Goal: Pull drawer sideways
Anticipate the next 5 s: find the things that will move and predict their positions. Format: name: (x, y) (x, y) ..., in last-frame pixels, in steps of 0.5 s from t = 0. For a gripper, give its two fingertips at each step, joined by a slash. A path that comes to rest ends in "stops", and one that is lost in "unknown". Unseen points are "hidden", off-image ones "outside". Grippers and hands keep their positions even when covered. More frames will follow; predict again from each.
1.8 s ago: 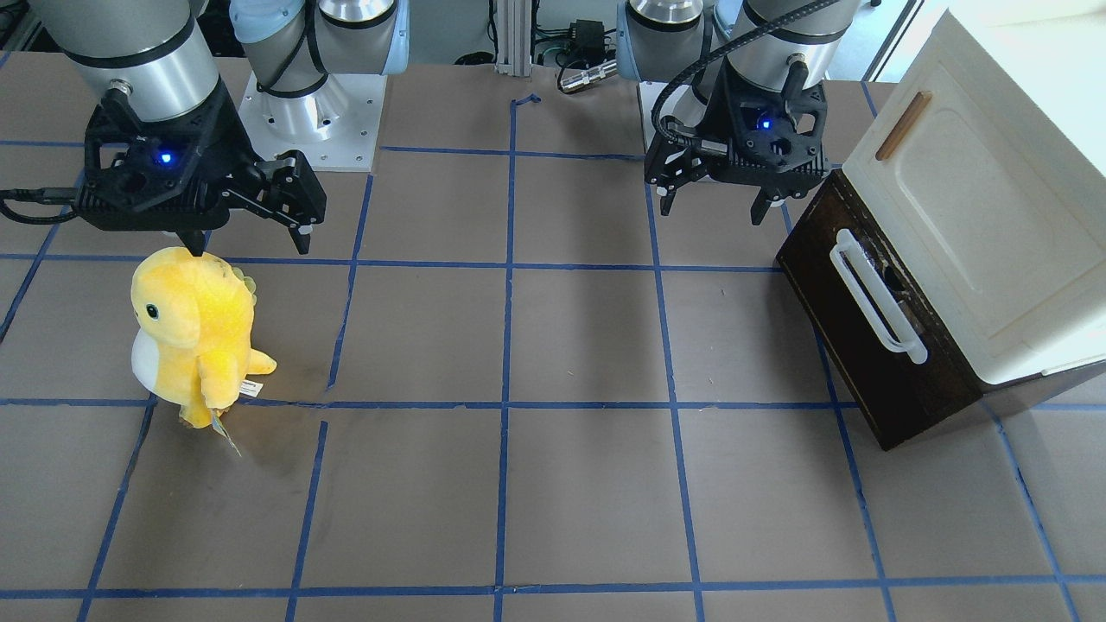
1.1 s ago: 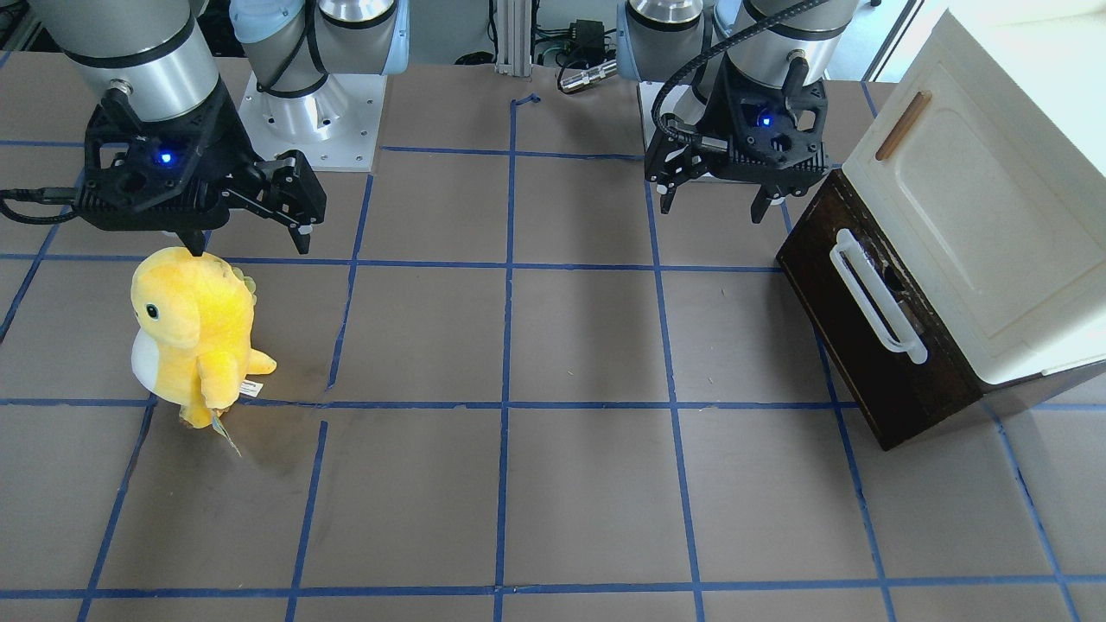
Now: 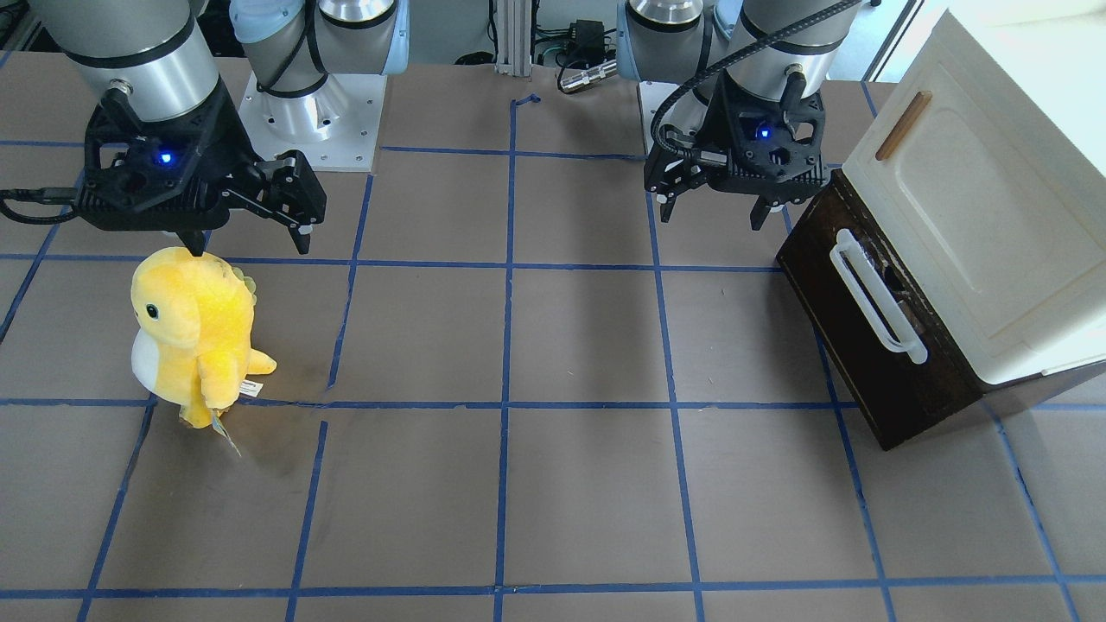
right gripper: (665, 221)/(755, 228) (676, 232)/(765, 233) (713, 247)/(788, 233) (788, 270)/(828, 230) (815, 280)/(837, 255) (840, 291)/(849, 278) (860, 306)/(870, 293) (870, 306)/(879, 294) (873, 299)/(881, 285) (872, 295)/(880, 282) (868, 290)/(871, 283)

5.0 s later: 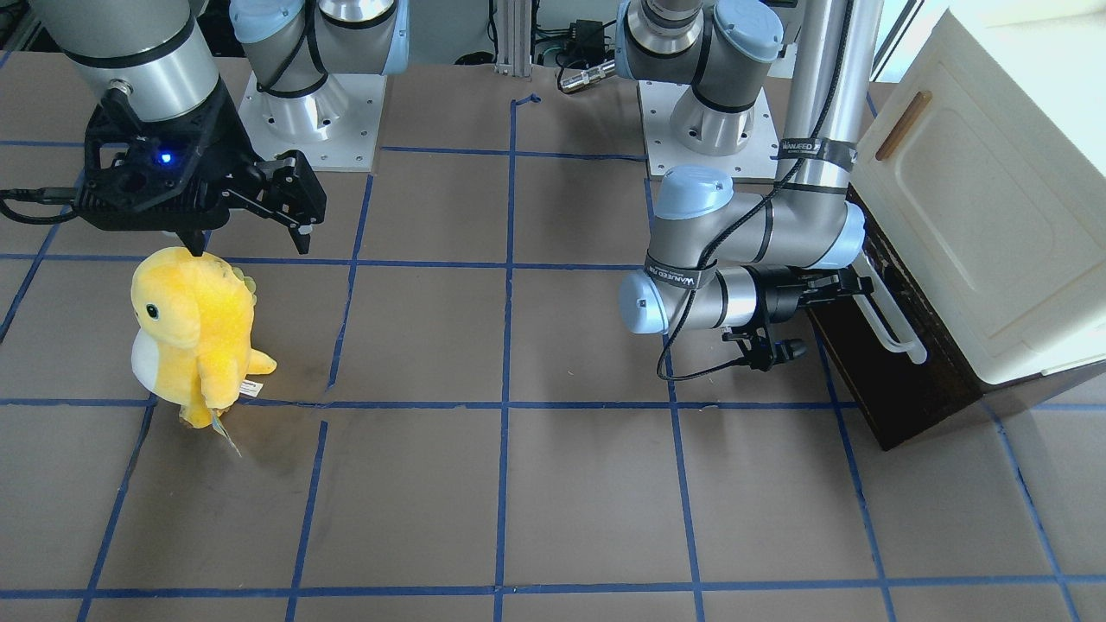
dark wooden drawer with white handle: (950, 289) (950, 289) (950, 289) (950, 289) (948, 290) (943, 291) (937, 292) (931, 294) (924, 296) (917, 298) (912, 299)
right gripper: (868, 290)/(871, 283) (868, 290)/(871, 283) (868, 290)/(871, 283) (867, 291)/(871, 284) (866, 292)/(870, 285) (862, 293)/(865, 286) (854, 295)/(858, 288) (848, 297)/(851, 290) (841, 299)/(845, 292) (833, 302)/(836, 295) (826, 303)/(830, 297)

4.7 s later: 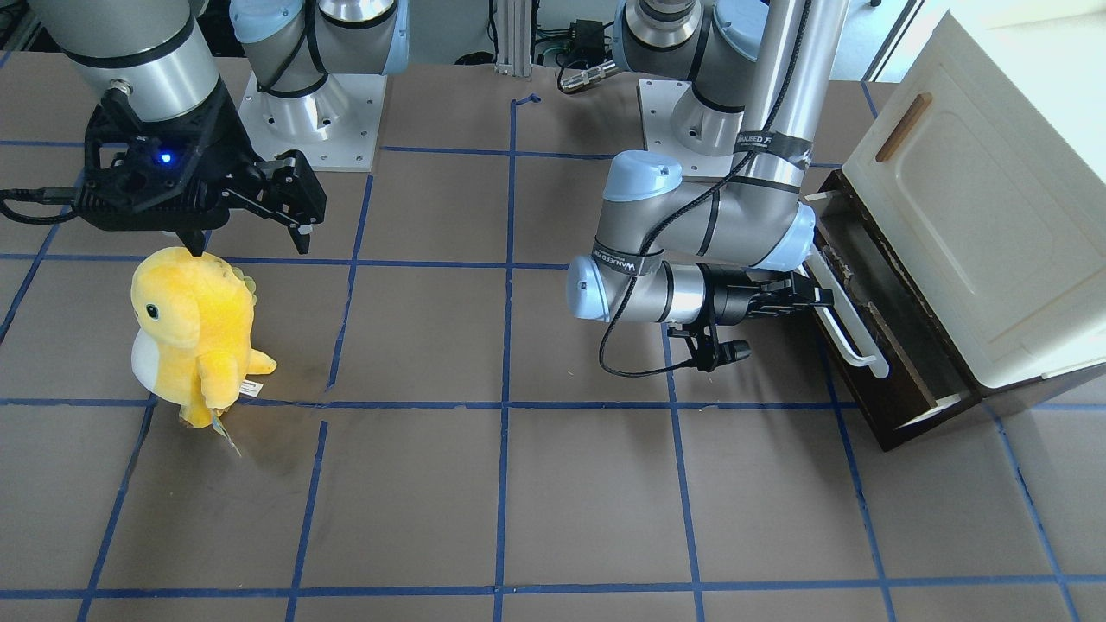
dark wooden drawer with white handle: (914, 299) (910, 300) (907, 300) (904, 301) (904, 301) (905, 301) (904, 301) (896, 302) (888, 303) (882, 303) (876, 304)

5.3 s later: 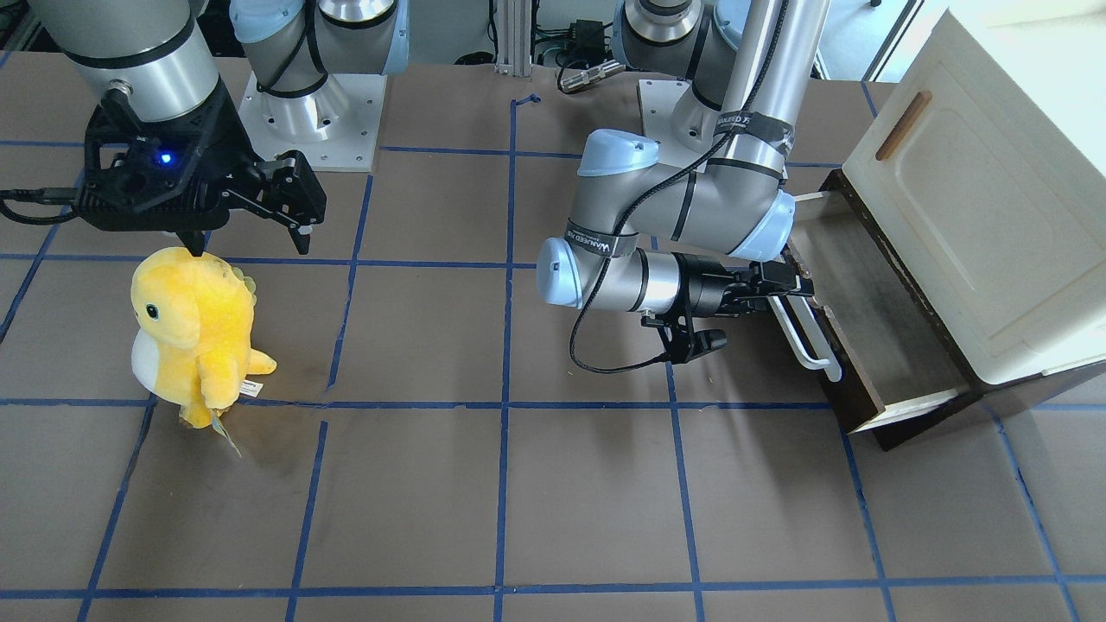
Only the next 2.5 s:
right gripper: (807, 297)/(814, 285) (755, 276)/(792, 267) (703, 254)/(771, 249) (675, 236)/(760, 234) (671, 222)/(759, 221) (667, 207)/(759, 209)

